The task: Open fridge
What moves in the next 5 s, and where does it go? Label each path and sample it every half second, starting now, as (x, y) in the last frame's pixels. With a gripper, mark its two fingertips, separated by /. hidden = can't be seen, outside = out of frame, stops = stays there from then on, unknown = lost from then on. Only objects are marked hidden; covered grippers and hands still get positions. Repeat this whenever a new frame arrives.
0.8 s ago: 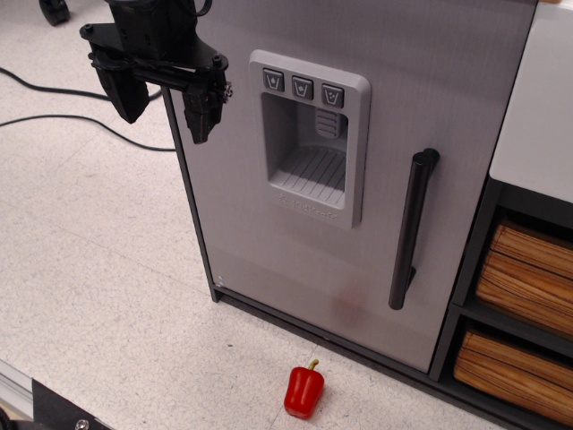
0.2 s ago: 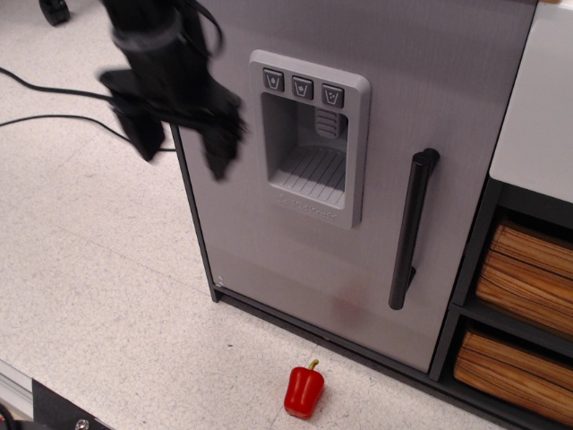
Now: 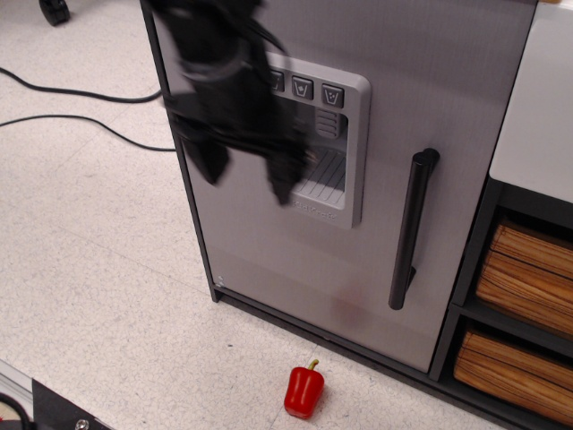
gray toy fridge door with black handle: (329, 165) (329, 165) (329, 165) (329, 165) (329, 165) (319, 176) (309, 187) (306, 191) stops
black robot gripper: (213, 184)/(283, 203) (305, 193)/(374, 208) (380, 193)/(449, 206) (401, 189)/(460, 202) (405, 186)/(436, 193) (351, 208)/(397, 221) (298, 230)/(358, 249) (329, 267)/(399, 295) (416, 315)/(494, 353) (467, 300)/(545, 340) (483, 253)/(559, 288)

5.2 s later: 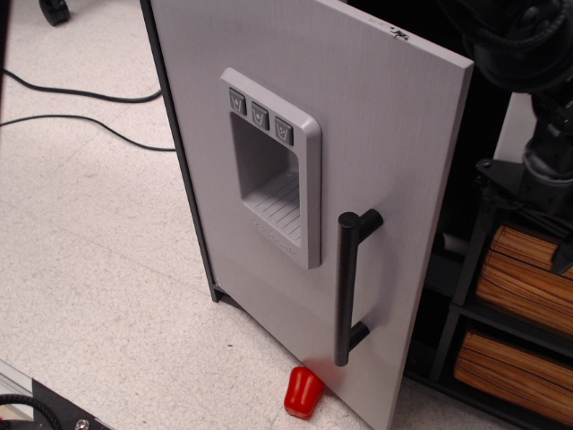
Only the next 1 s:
gray toy fridge door with black handle: (306, 191) (294, 198) (261, 213)
black robot gripper: (483, 240)/(559, 273) (420, 248)/(487, 278) (331, 235)/(391, 260)

